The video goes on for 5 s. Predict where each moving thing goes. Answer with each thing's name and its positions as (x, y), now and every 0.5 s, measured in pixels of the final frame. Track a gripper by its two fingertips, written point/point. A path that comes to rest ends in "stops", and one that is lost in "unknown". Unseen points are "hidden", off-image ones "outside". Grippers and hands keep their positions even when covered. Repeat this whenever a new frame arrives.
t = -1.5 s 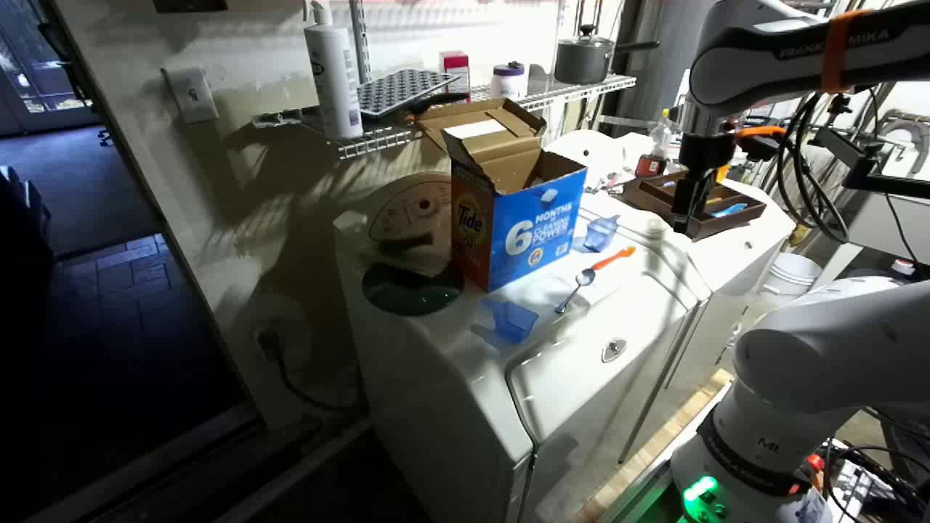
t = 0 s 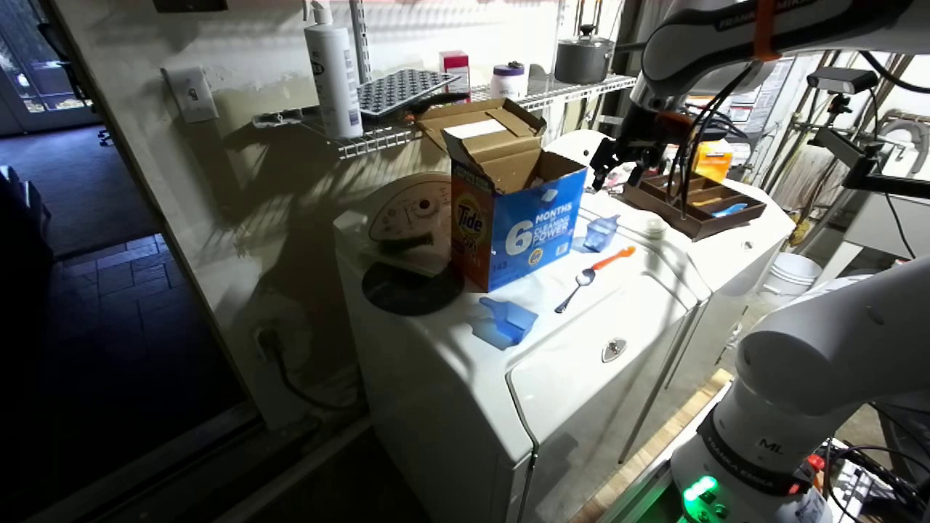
gripper: (630, 184)/(597, 188) (633, 175)/(596, 176) (635, 170)/(597, 168) (645, 154)/(607, 146) (650, 157)/(614, 152) (650, 157)/(614, 153) (651, 158)/(614, 154) (655, 180)/(618, 180) (655, 195)/(619, 198) (643, 213)/(609, 212) (646, 218)/(613, 213)

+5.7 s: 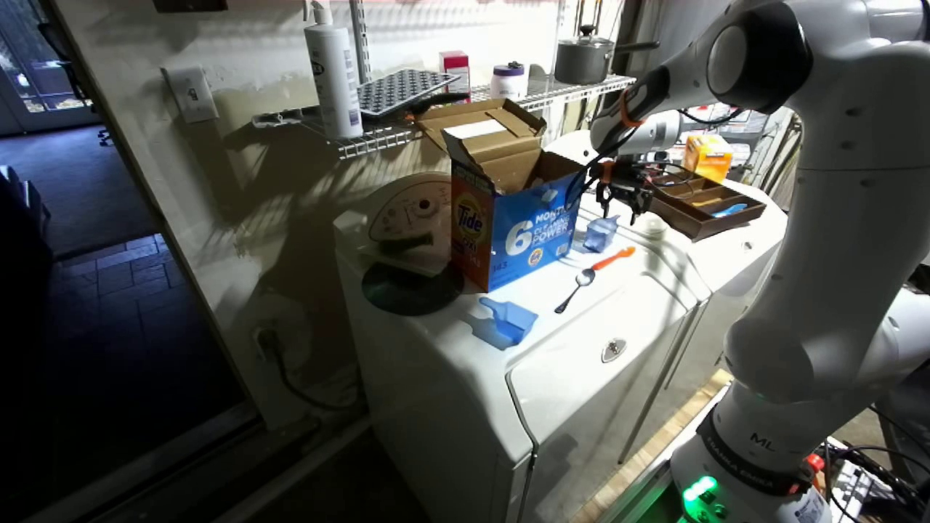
gripper: (632, 223)/(607, 217) (624, 224)/(608, 220) (624, 223)/(608, 219) (636, 205)/(606, 196) (635, 207)/(602, 199) (633, 217)/(600, 211) (637, 222)/(602, 217) (636, 231)/(609, 228) (630, 236)/(613, 234) (620, 233)/(618, 233) (627, 217)/(625, 217)

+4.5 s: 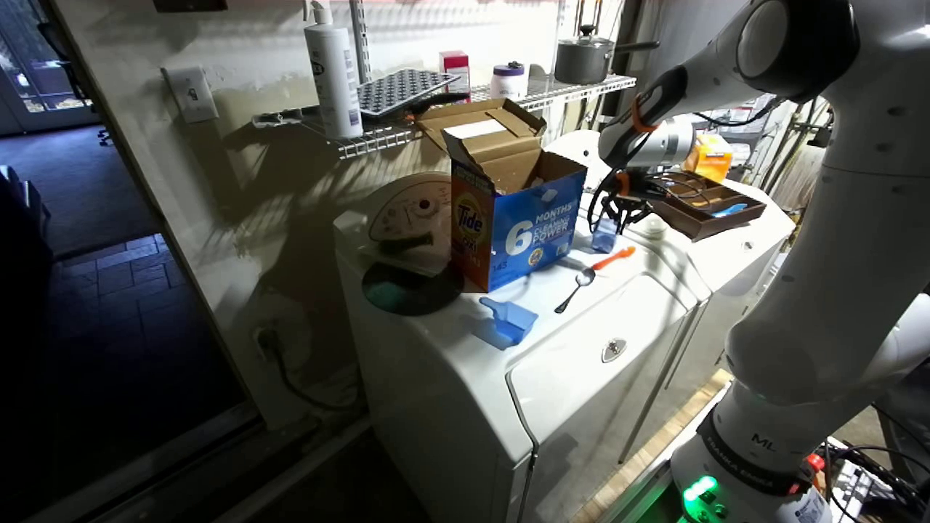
translucent blue scoop: (604, 234) (611, 221) (618, 209) (629, 204) (649, 214) (656, 219) (654, 221) (653, 222) (659, 223) stops
gripper: (620, 233)/(618, 232) (628, 215)/(626, 215) (632, 196)/(630, 196) (639, 193)/(637, 194) (663, 201)/(661, 201) (665, 203)/(664, 204) (661, 207)/(659, 207) (660, 206)/(658, 207) (665, 206)/(663, 207) (668, 211)/(666, 212) (669, 213)/(667, 214)

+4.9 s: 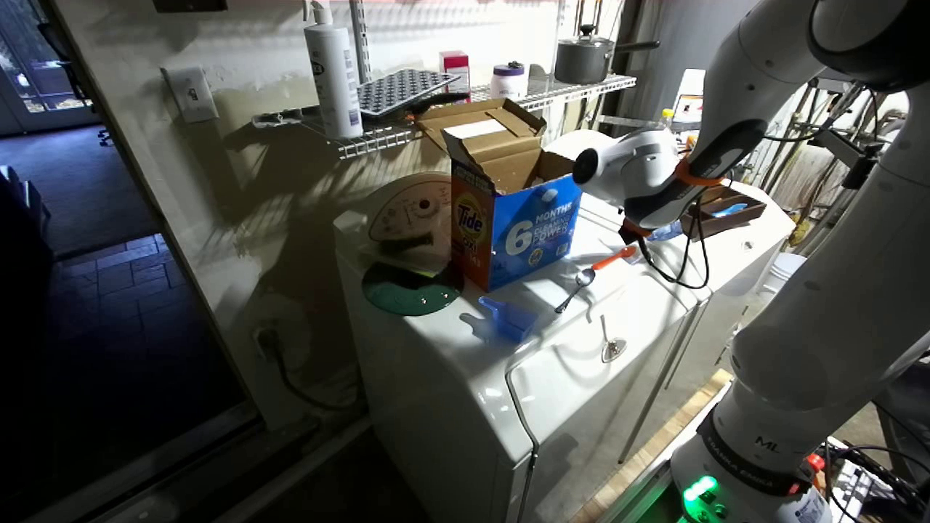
gripper: (669, 212)/(667, 213) (665, 215)/(663, 216) (661, 213)/(659, 214) (658, 214)/(656, 215) (656, 214)/(654, 215) (654, 215)/(653, 216) (652, 214)/(651, 215) stops

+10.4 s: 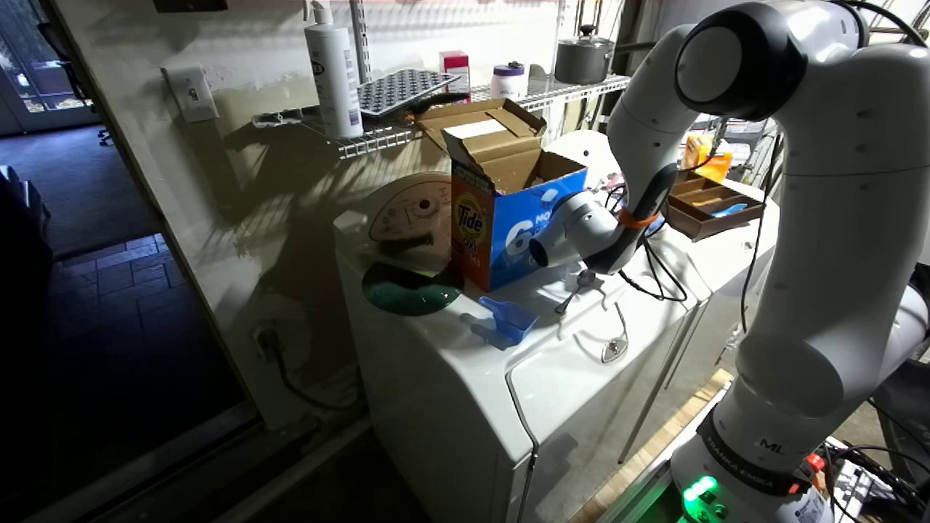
translucent blue scoop: (652, 222) (652, 222) (654, 219) (657, 219) (656, 216) (644, 214) (628, 218) (618, 223) (610, 229) stops
gripper: (642, 209)/(641, 211) (643, 214)/(642, 215) (648, 208)/(647, 209) (657, 209)/(655, 210) (664, 203)/(663, 203) (657, 199)/(655, 199) (640, 207)/(638, 207) (634, 215)/(632, 215) (624, 226)/(622, 226) (622, 227)/(618, 226) (635, 219)/(612, 216)

